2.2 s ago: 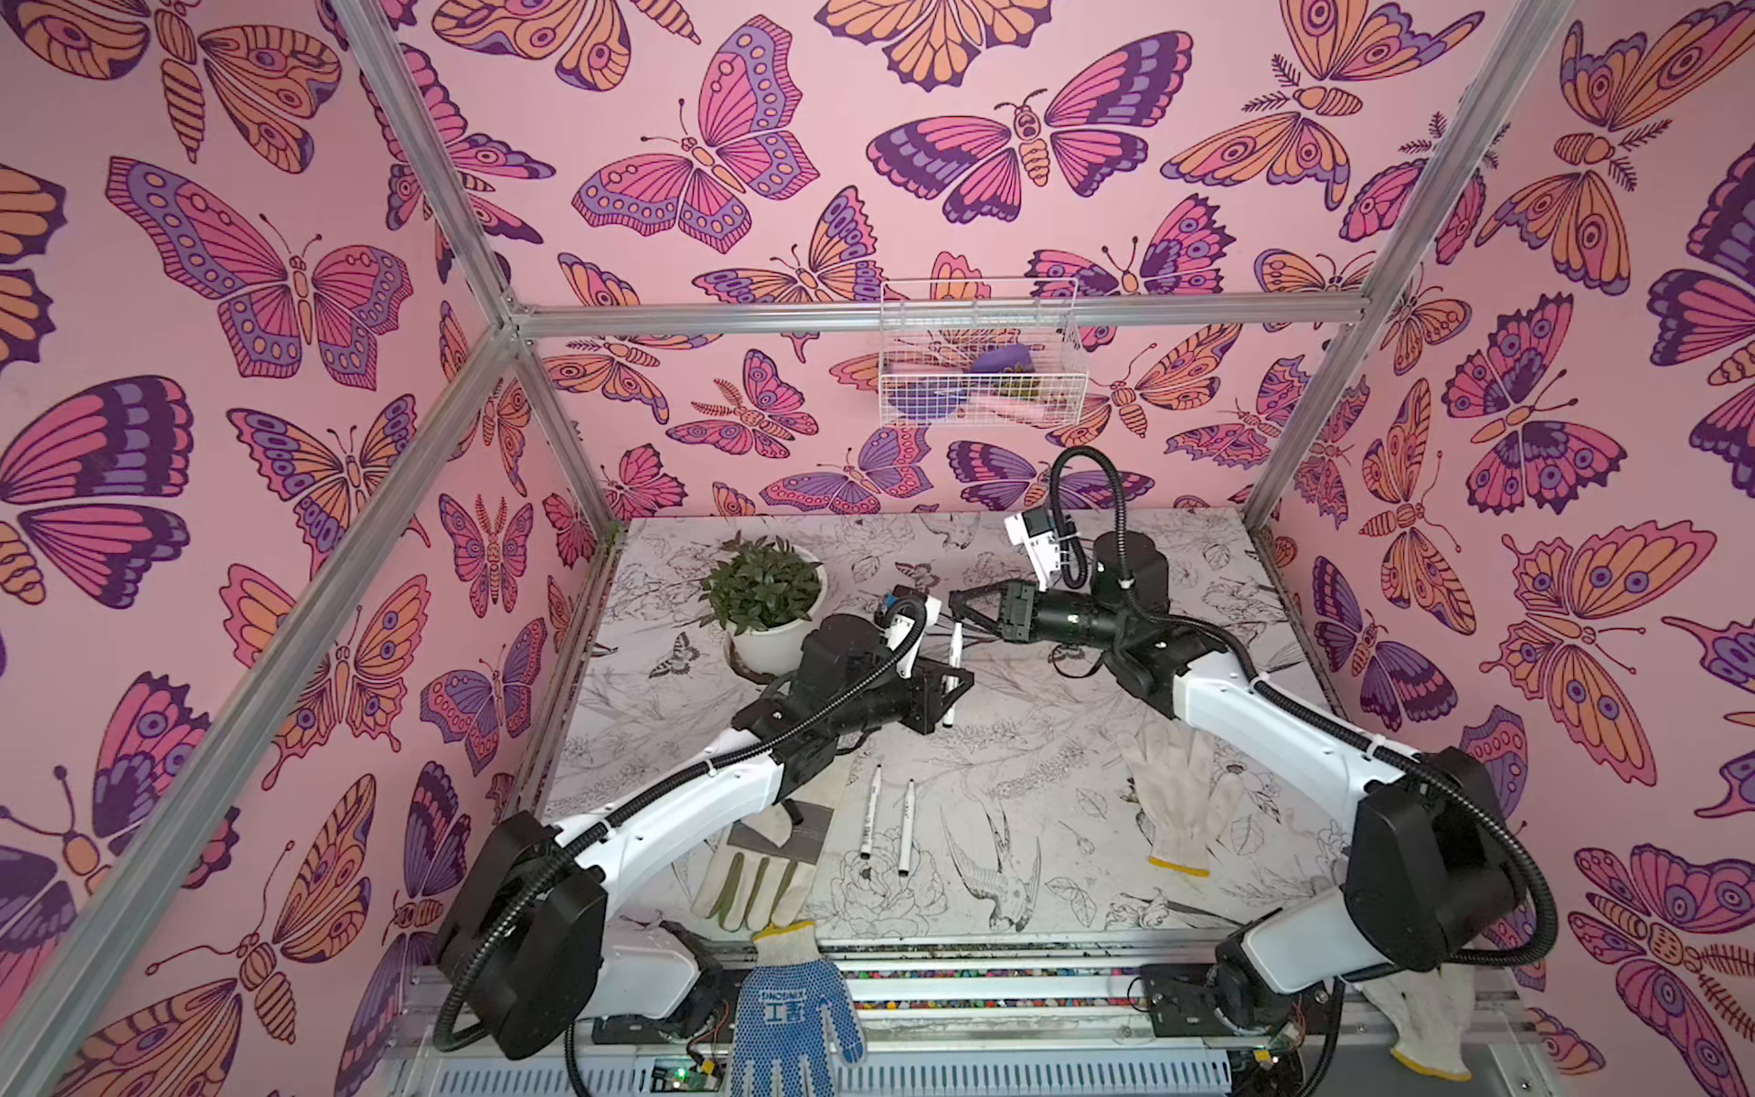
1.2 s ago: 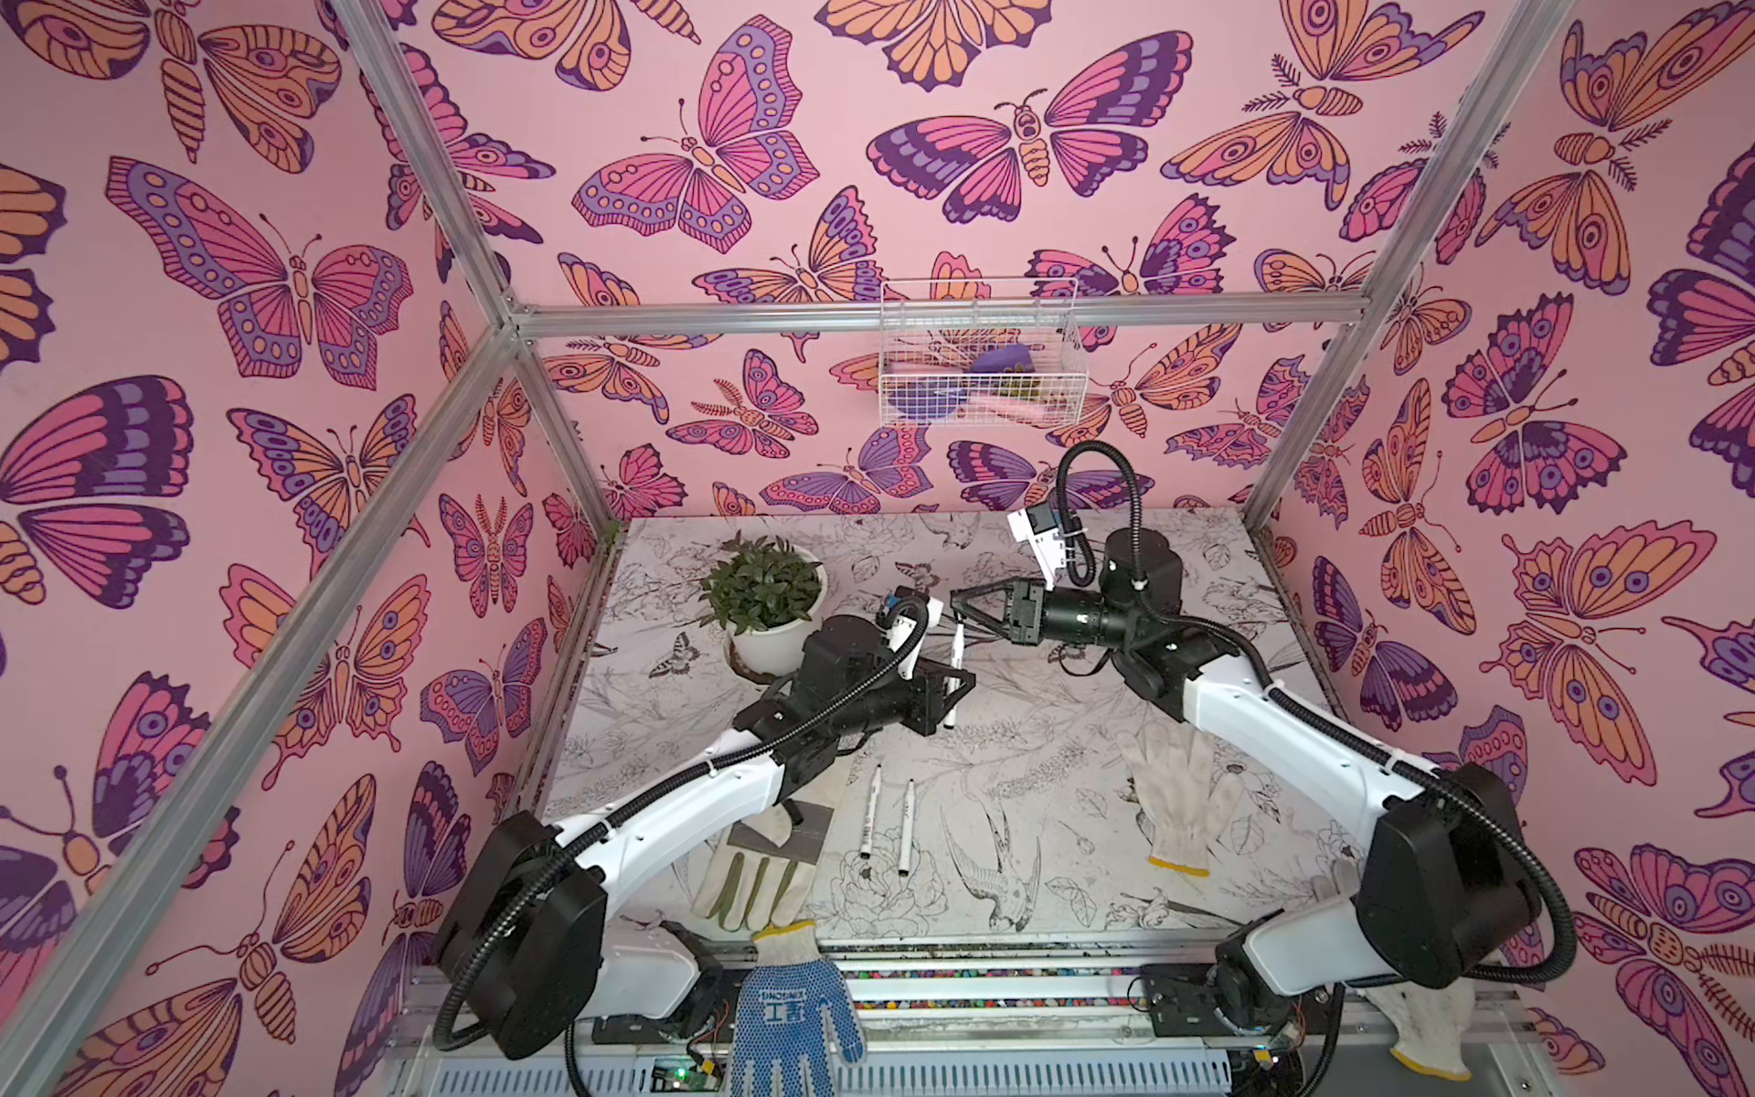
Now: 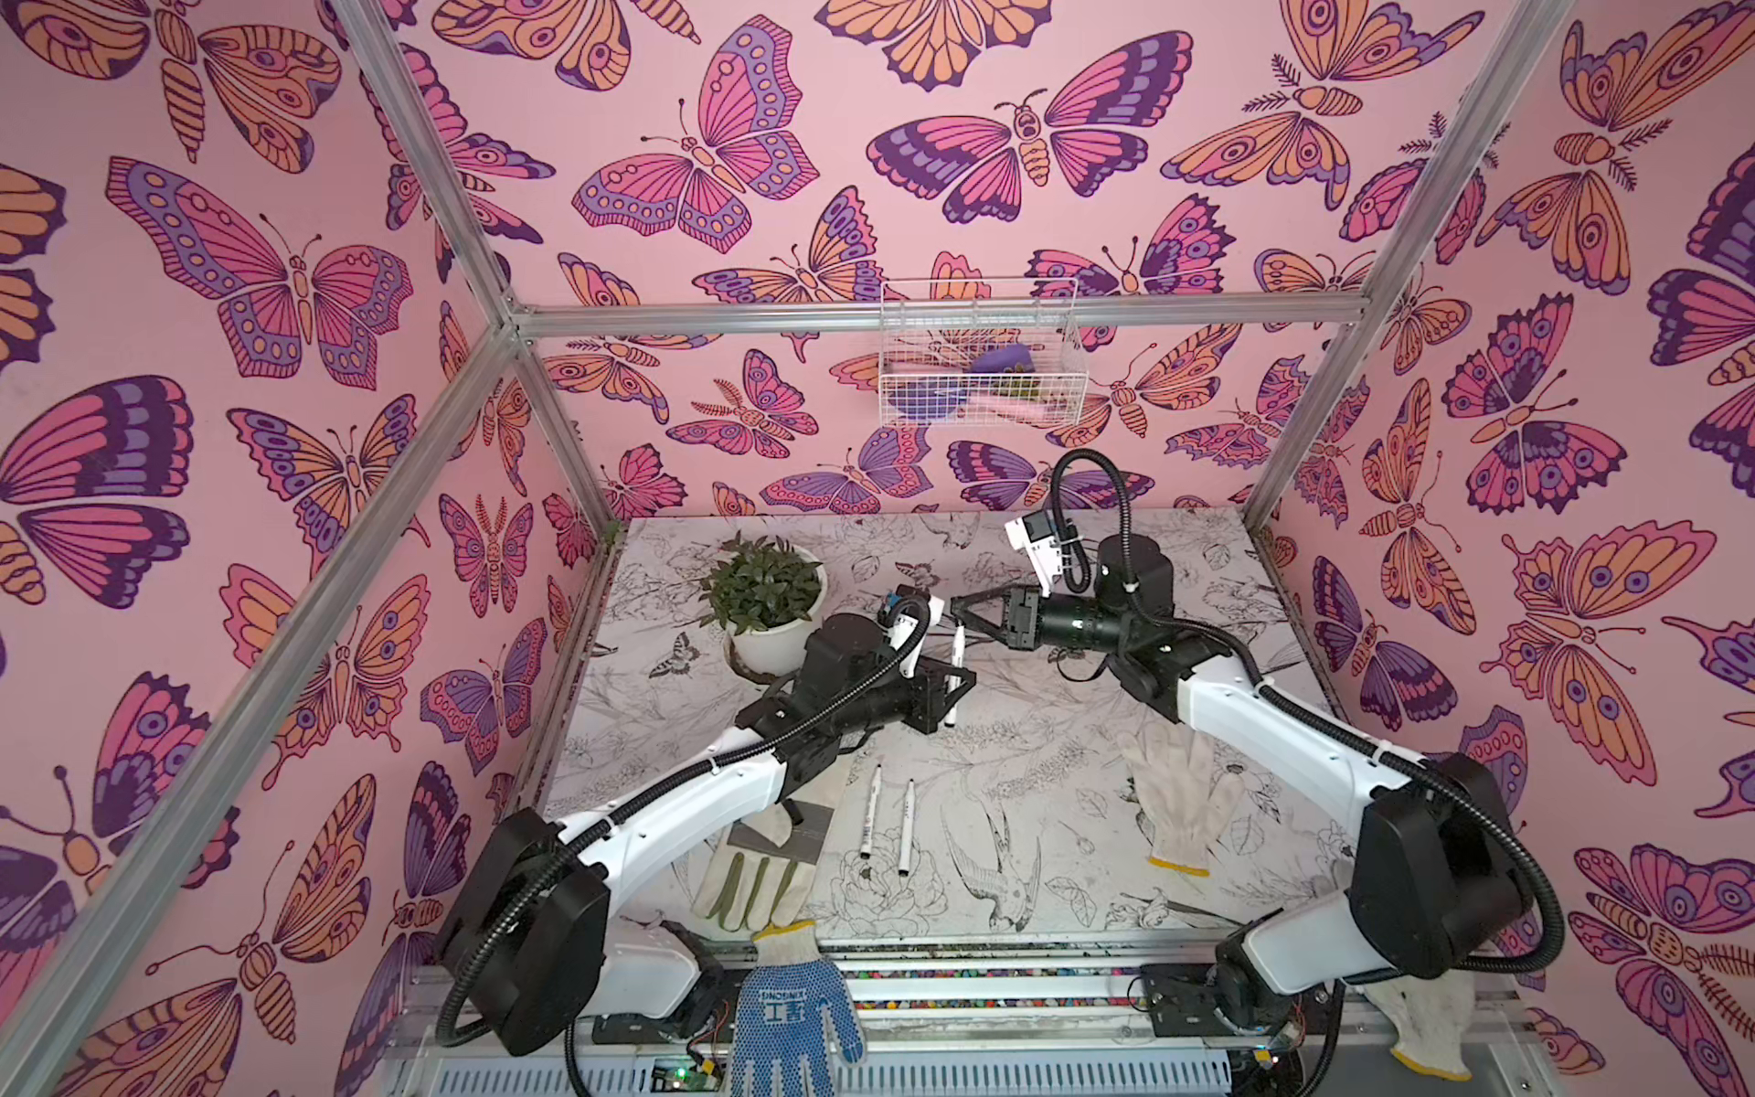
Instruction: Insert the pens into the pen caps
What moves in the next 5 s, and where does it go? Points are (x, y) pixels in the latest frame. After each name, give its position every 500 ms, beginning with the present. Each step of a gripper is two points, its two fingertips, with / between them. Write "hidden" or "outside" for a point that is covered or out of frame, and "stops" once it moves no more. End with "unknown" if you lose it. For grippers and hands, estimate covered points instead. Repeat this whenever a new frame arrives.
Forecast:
white marker pen: (954, 672) (971, 651) (986, 632) (993, 638) (1001, 643) (1007, 648) (1009, 656) stops
black pen cap: (960, 612) (971, 594) (985, 574) (994, 579) (1001, 584) (1007, 590) (1012, 599) (1012, 616) stops
left gripper: (973, 677)/(965, 669) (991, 655)/(983, 647) (1007, 636)/(999, 626) (1014, 642)/(1005, 632) (1023, 647)/(1015, 638) (1029, 653)/(1021, 642) (1031, 662)/(1022, 651) (1027, 674)/(1018, 666) (1021, 668)/(1010, 659) stops
right gripper: (952, 603)/(954, 614) (964, 584)/(967, 595) (979, 563)/(982, 574) (989, 568)/(992, 579) (996, 573)/(998, 584) (1001, 578)/(1004, 590) (1007, 585)/(1009, 599) (1009, 602)/(1009, 613) (1009, 604)/(1009, 615) (1008, 621)/(1007, 633) (1011, 624)/(1009, 638)

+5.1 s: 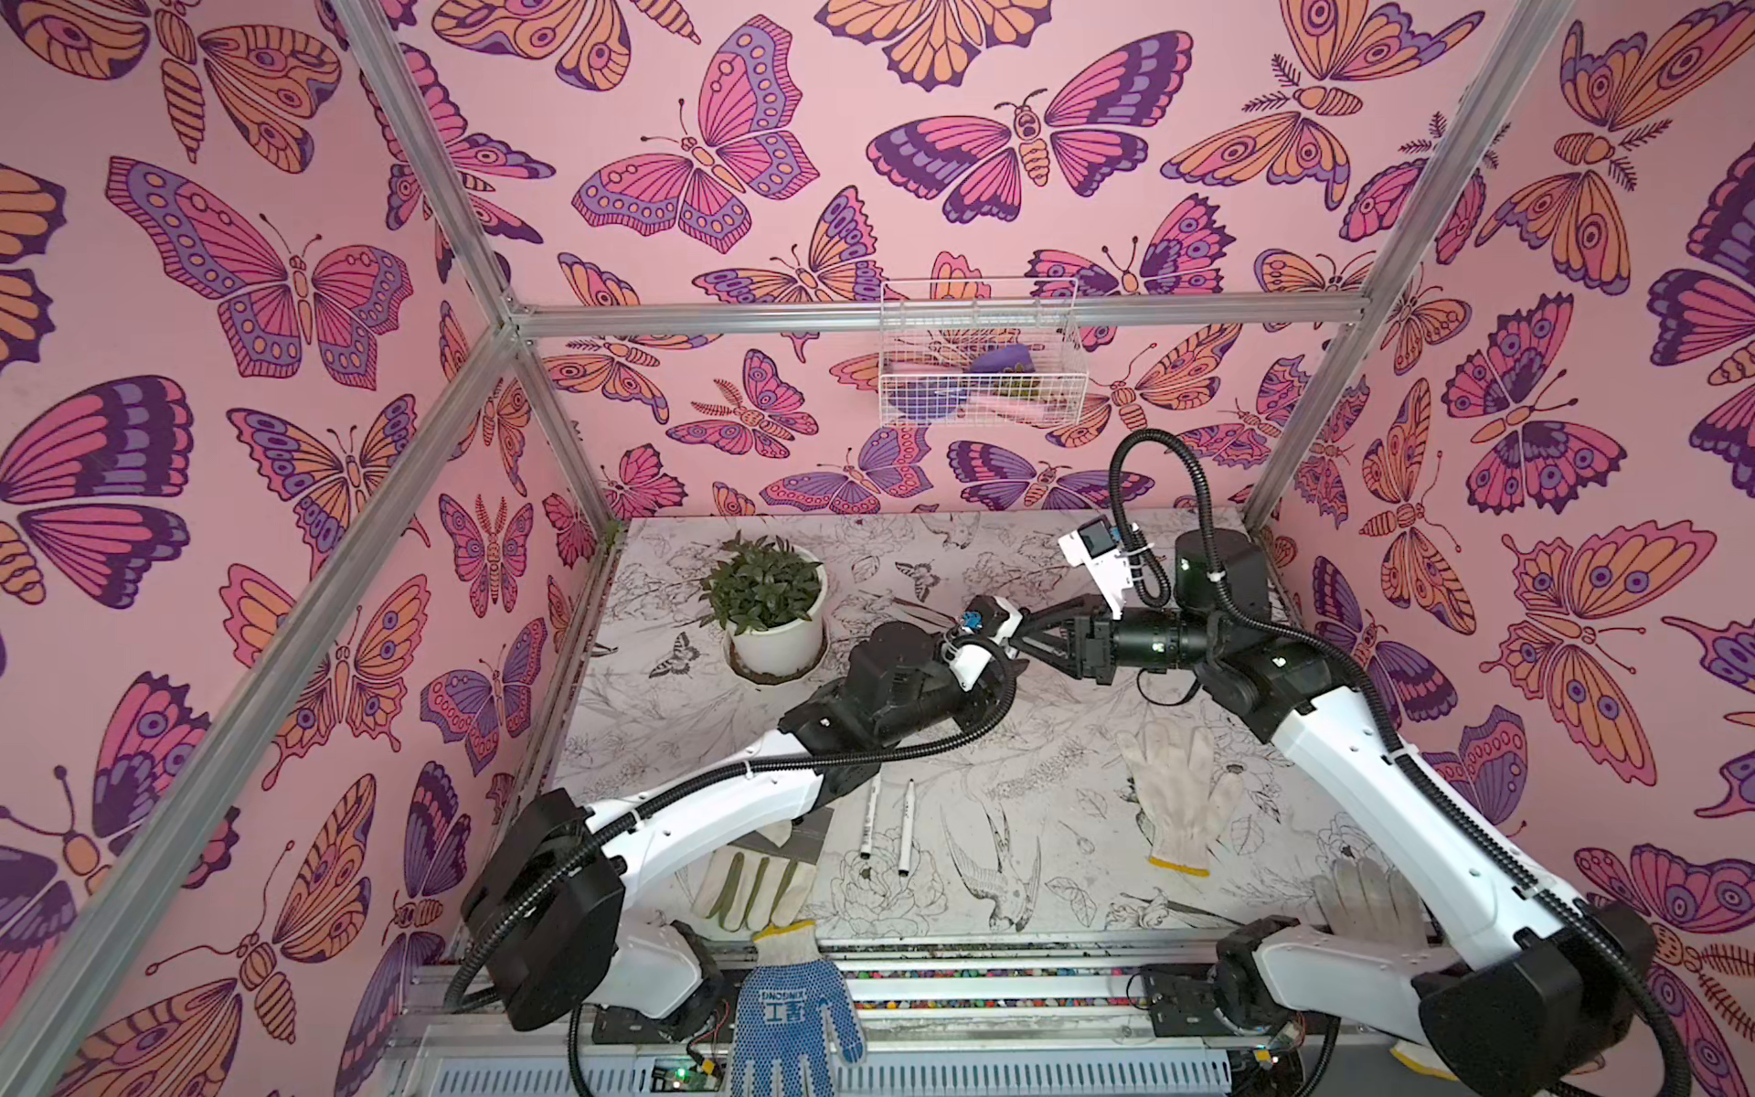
right gripper: (1012, 625)/(1009, 639) (1013, 609)/(1013, 622) (1014, 593)/(1017, 604) (1015, 594)/(1017, 605) (1015, 599)/(1017, 610) (1016, 605)/(1018, 615) (1022, 610)/(1022, 619) (1027, 607)/(1027, 618) (1024, 613)/(1026, 624) stops

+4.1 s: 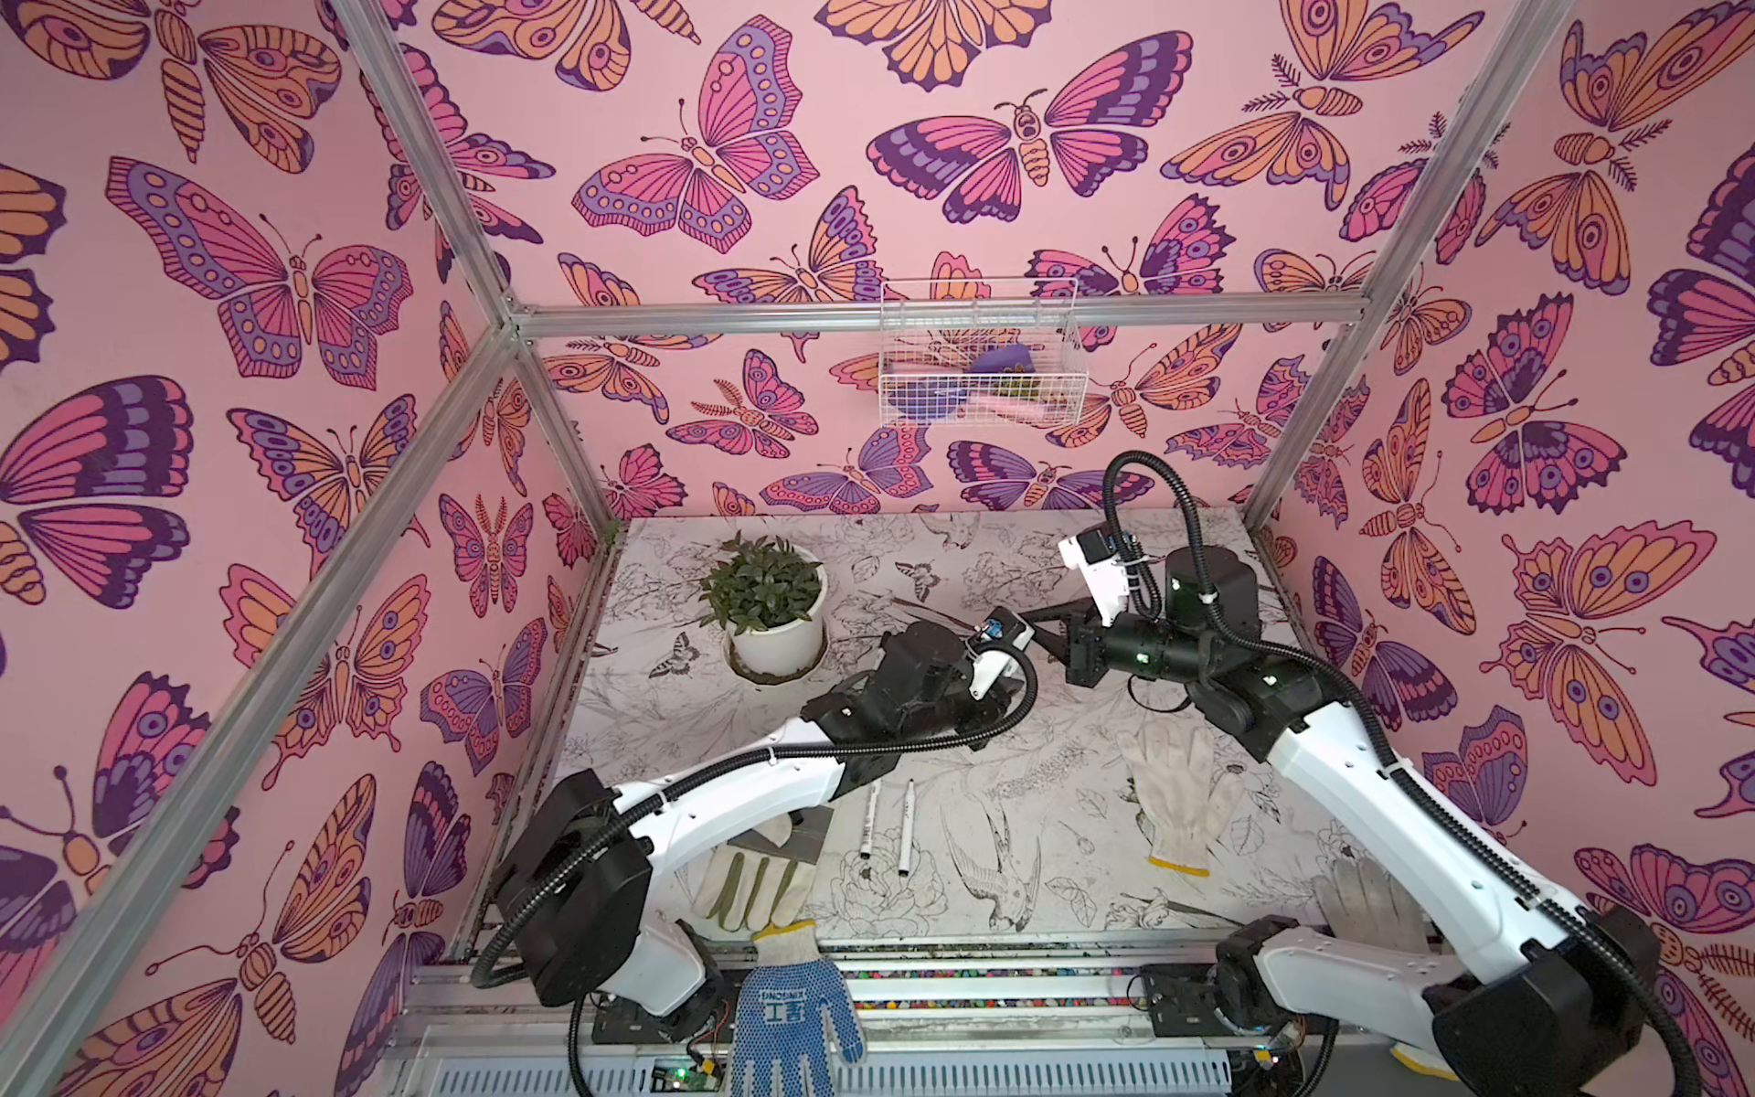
white marker pen: (1012, 672) (1013, 678) (1014, 685) (1015, 664) (952, 647) (910, 675) (912, 679) stops
black pen cap: (1031, 623) (1027, 630) (1023, 637) (1009, 620) (949, 592) (913, 644) (917, 648) stops
left gripper: (1026, 680)/(1012, 666) (1030, 689)/(1017, 676) (1034, 697)/(1022, 685) (1037, 669)/(1028, 658) (971, 658)/(962, 650) (910, 699)/(899, 697) (912, 697)/(899, 697) (916, 694)/(899, 694) (916, 690)/(901, 686) (908, 726)/(892, 721) (894, 788)/(874, 785)
right gripper: (1023, 614)/(1026, 625) (1020, 616)/(1021, 627) (1016, 619)/(1017, 630) (1031, 620)/(1031, 628) (1050, 609)/(1050, 617) (1048, 623)/(1048, 631) stops

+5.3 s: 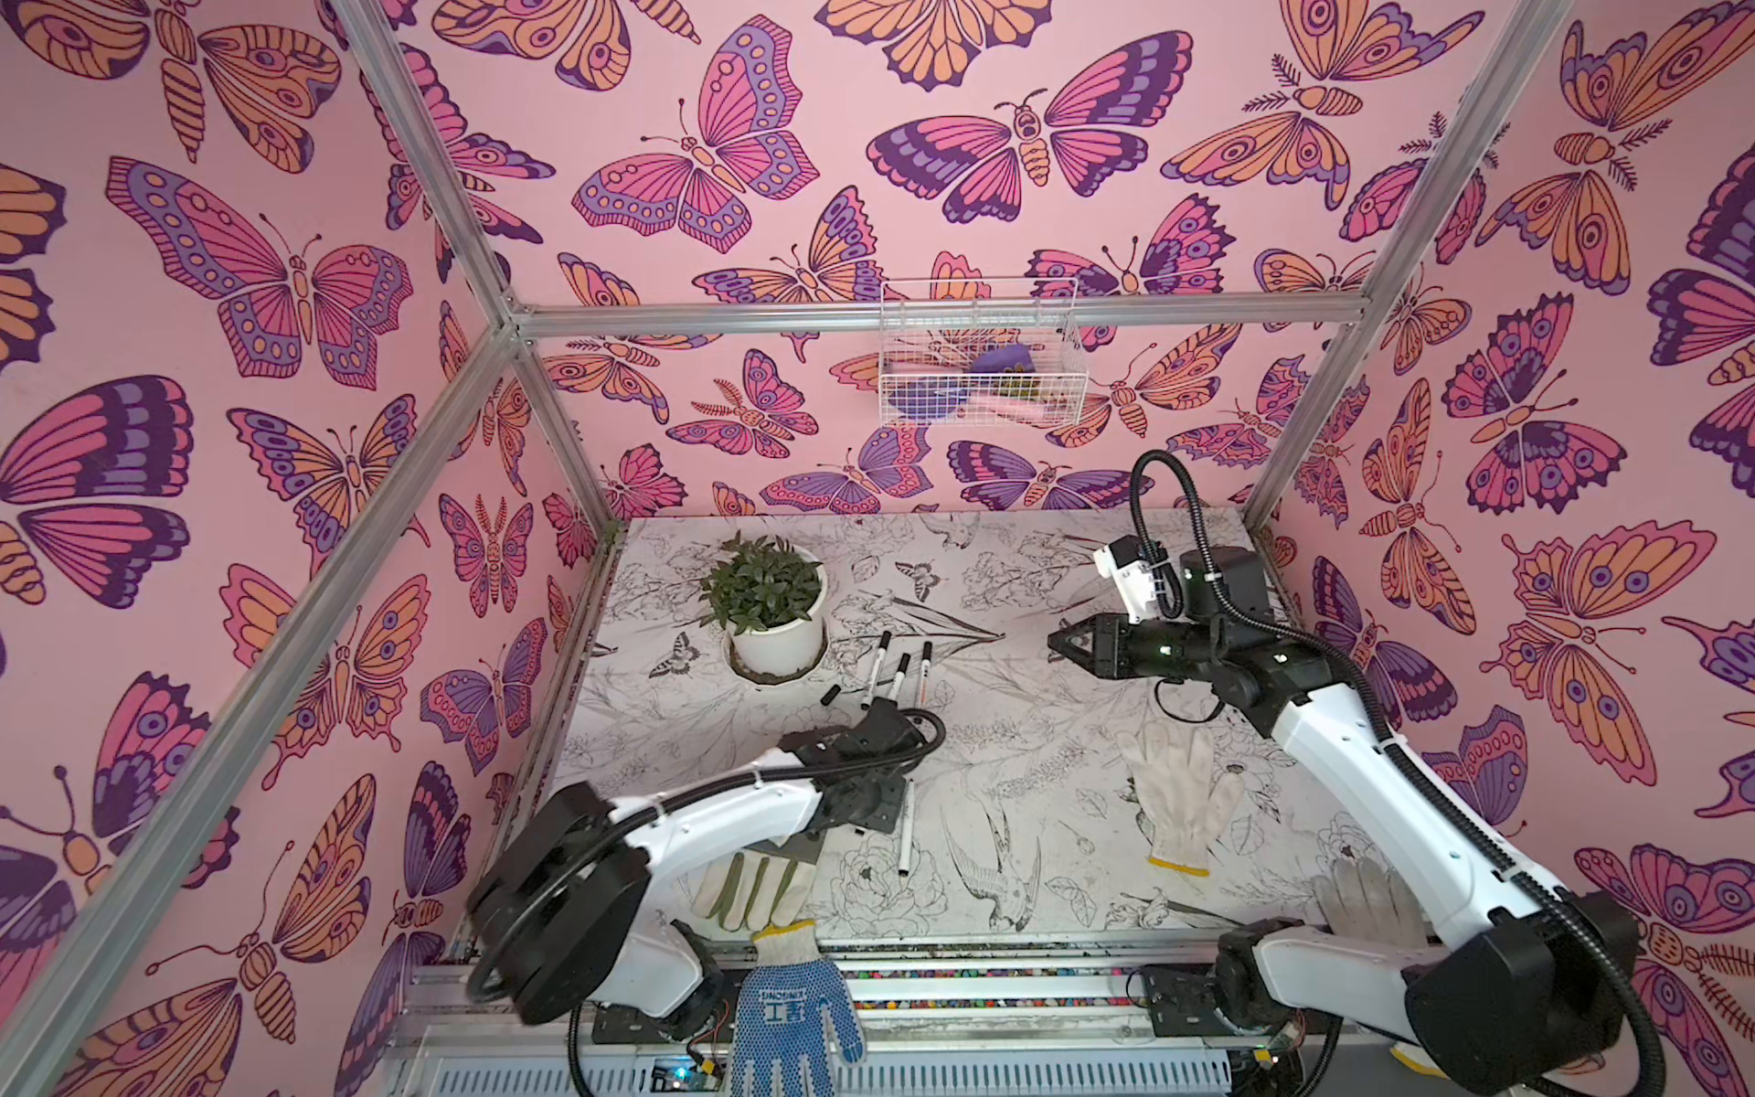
white marker pen: (872, 812) (912, 747) (952, 683) (950, 673) (948, 668) (945, 665) (941, 658) hidden hidden hidden (702, 710)
left gripper: (886, 825)/(864, 823) (921, 760)/(905, 754) (957, 694)/(946, 686) (967, 692)/(952, 684) (972, 689)/(954, 679) (971, 684)/(952, 674) (920, 683)/(903, 675) (752, 708)/(733, 703) (713, 721)/(694, 719) (697, 730)/(677, 727) (716, 721)/(697, 719)
right gripper: (1048, 636)/(1048, 644) (991, 649)/(994, 661) (935, 661)/(941, 677) (933, 651)/(937, 664) (936, 650)/(939, 661) (940, 652)/(943, 663) (924, 655)/(927, 665) (861, 677)/(867, 686) (817, 691)/(828, 702) stops

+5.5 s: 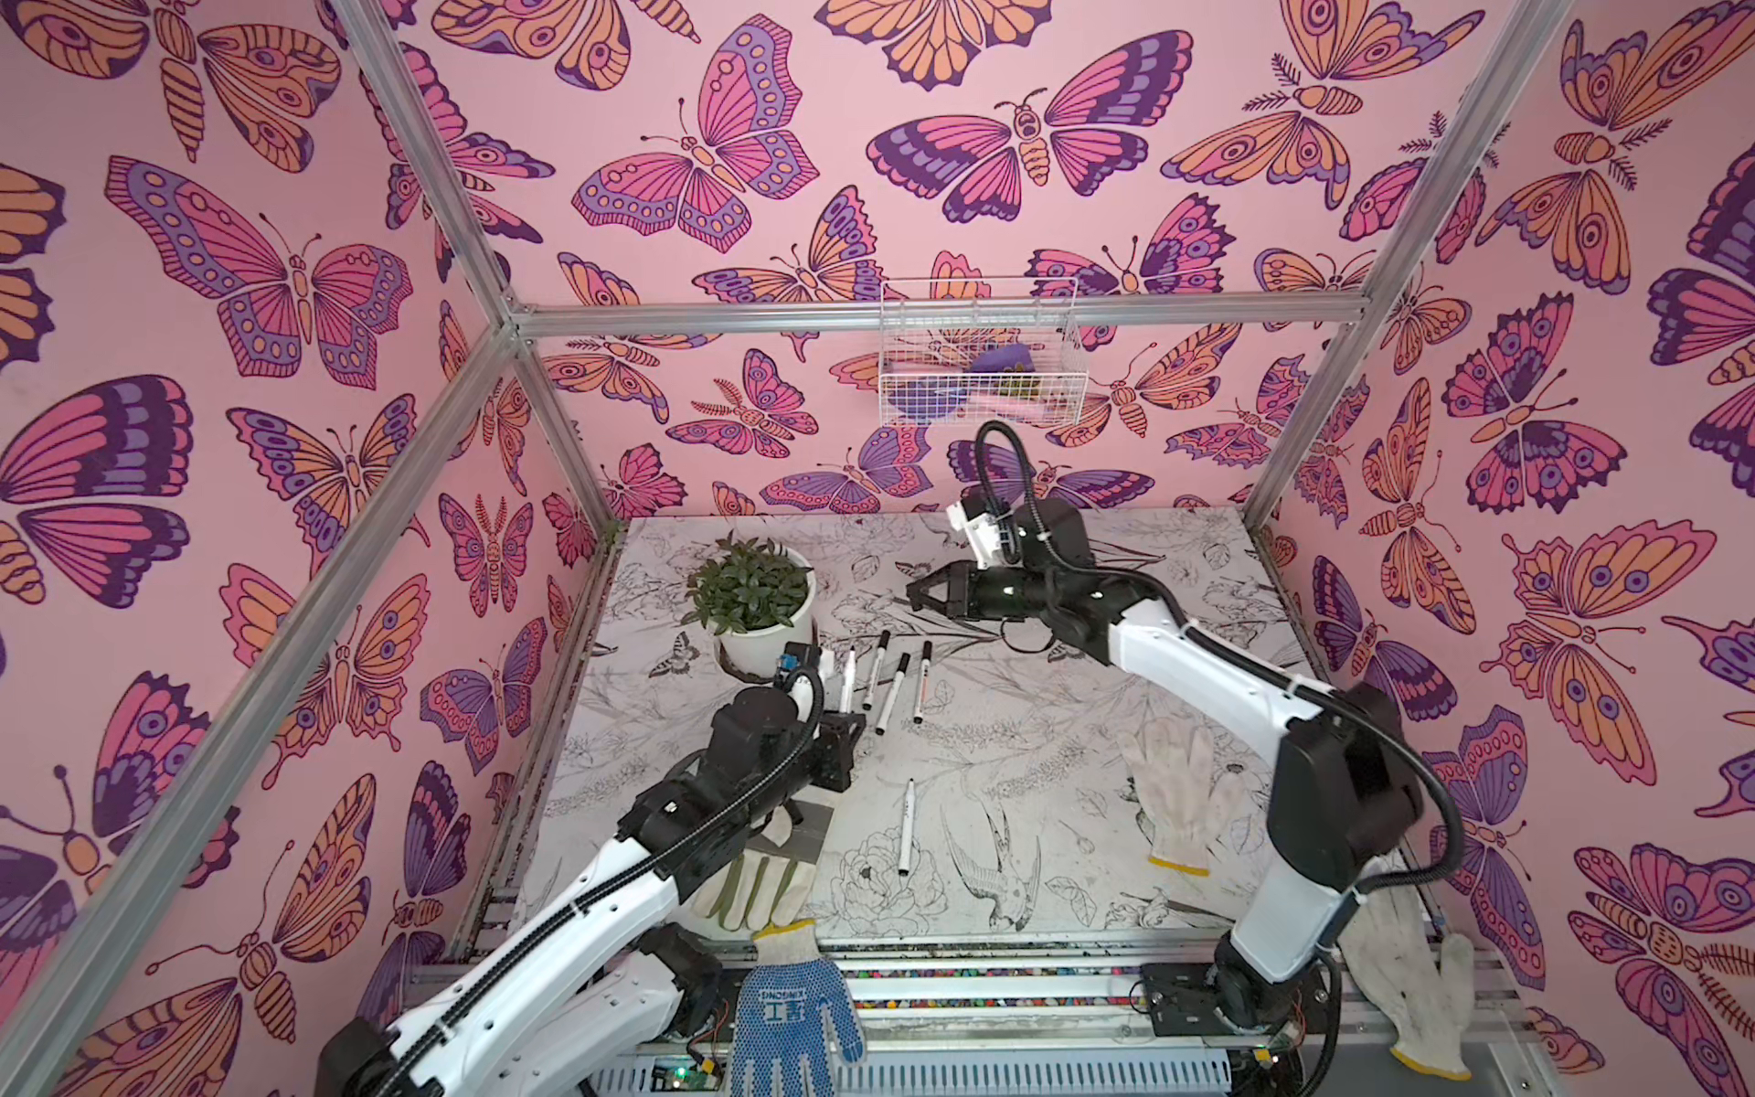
white marker pen: (845, 705) (895, 694) (935, 685) (935, 681) (936, 679) (938, 677) (938, 677) (938, 677) (943, 665) (962, 638) (976, 631)
black pen cap: (916, 592) (937, 589) (954, 589) (954, 598) (952, 602) (950, 601) (952, 600) (952, 603) (954, 602) (970, 577) (986, 572)
left gripper: (864, 724)/(845, 716) (914, 712)/(896, 704) (954, 701)/(938, 693) (954, 698)/(938, 689) (956, 695)/(939, 687) (957, 694)/(941, 686) (957, 694)/(941, 686) (957, 694)/(941, 686) (963, 679)/(947, 671) (984, 652)/(970, 643) (1000, 646)/(987, 637)
right gripper: (908, 587)/(910, 598) (931, 581)/(932, 593) (949, 578)/(949, 591) (949, 587)/(949, 599) (946, 591)/(946, 602) (945, 590)/(945, 601) (946, 589)/(946, 600) (946, 592)/(946, 603) (946, 591)/(948, 602) (962, 566)/(965, 577) (981, 558)/(983, 572)

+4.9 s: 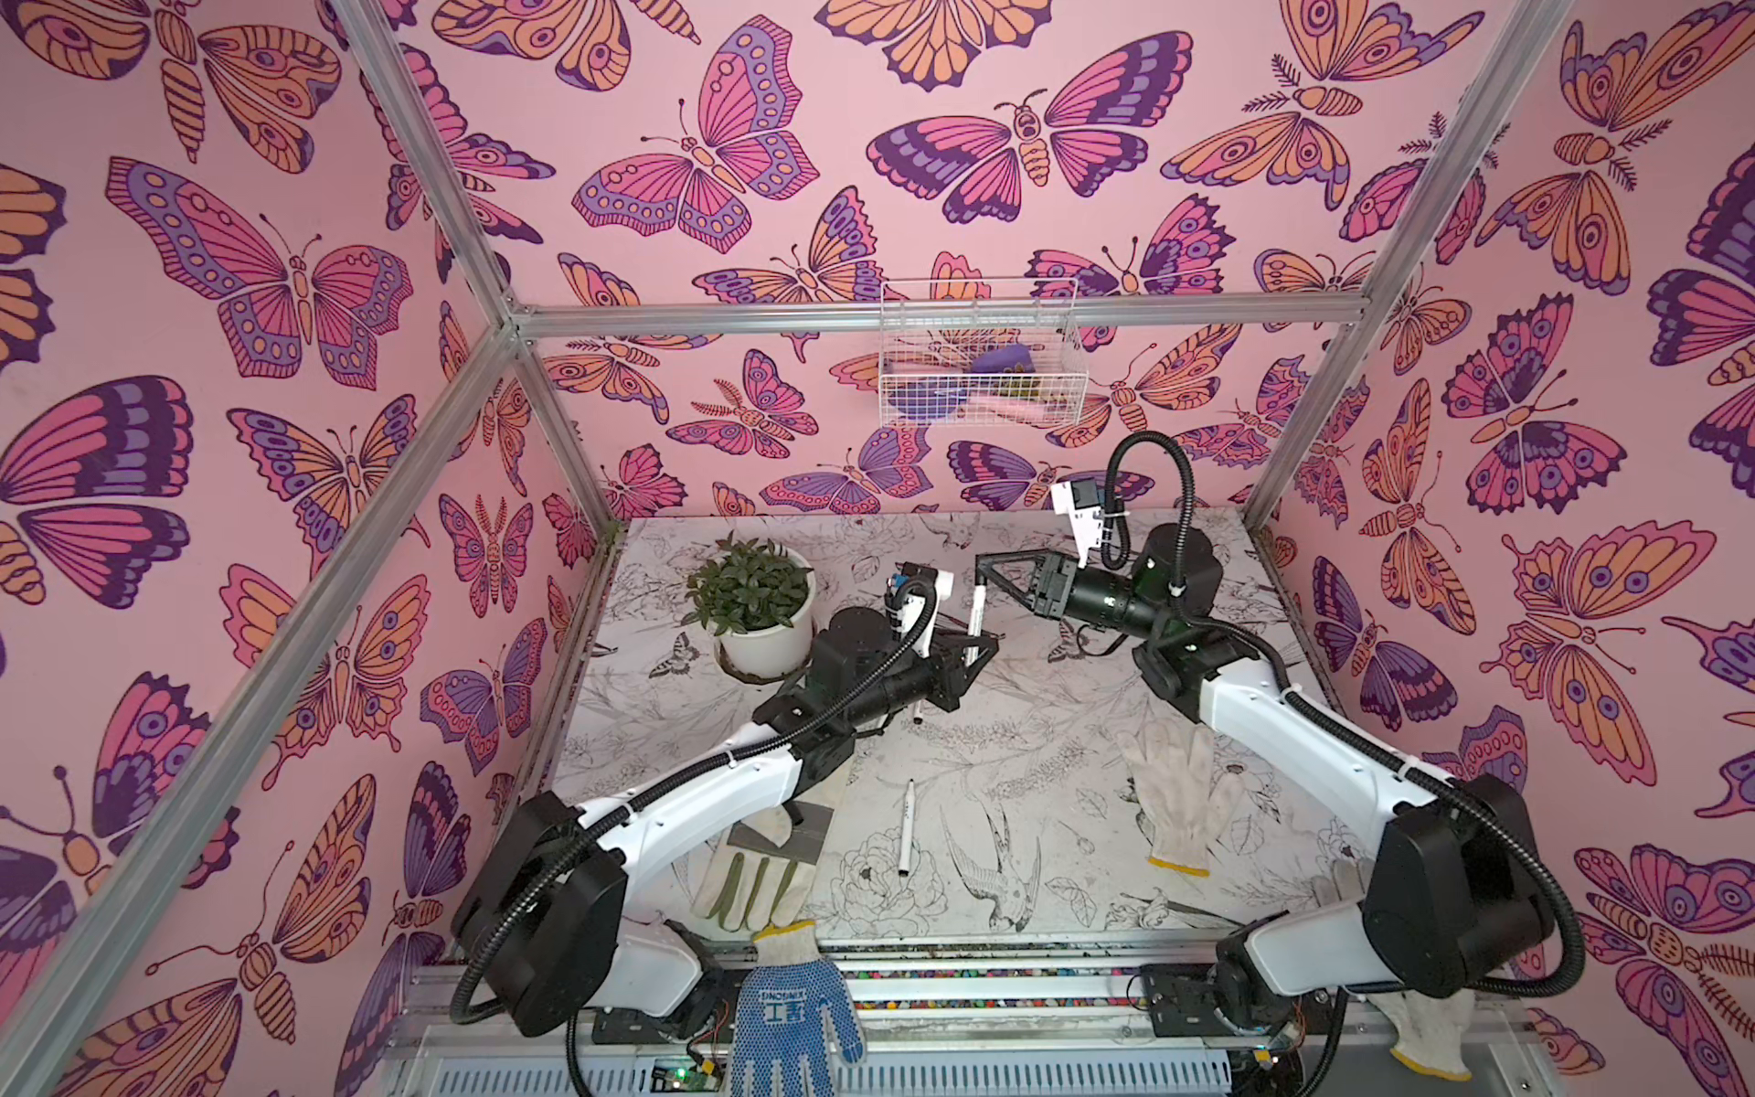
white marker pen: (973, 631) (987, 631) (993, 642) (990, 669) stops
black pen cap: (982, 570) (1001, 579) (1006, 587) (1006, 617) (1006, 623) stops
right gripper: (976, 557)/(979, 570) (998, 562)/(1001, 576) (1004, 570)/(1006, 584) (1001, 603)/(1004, 617) (1004, 609)/(1004, 623) (1004, 623)/(1004, 639) (1001, 634)/(1004, 650) (996, 602)/(994, 618) (992, 595)/(989, 612) (988, 601)/(985, 617) (984, 612)/(982, 625)

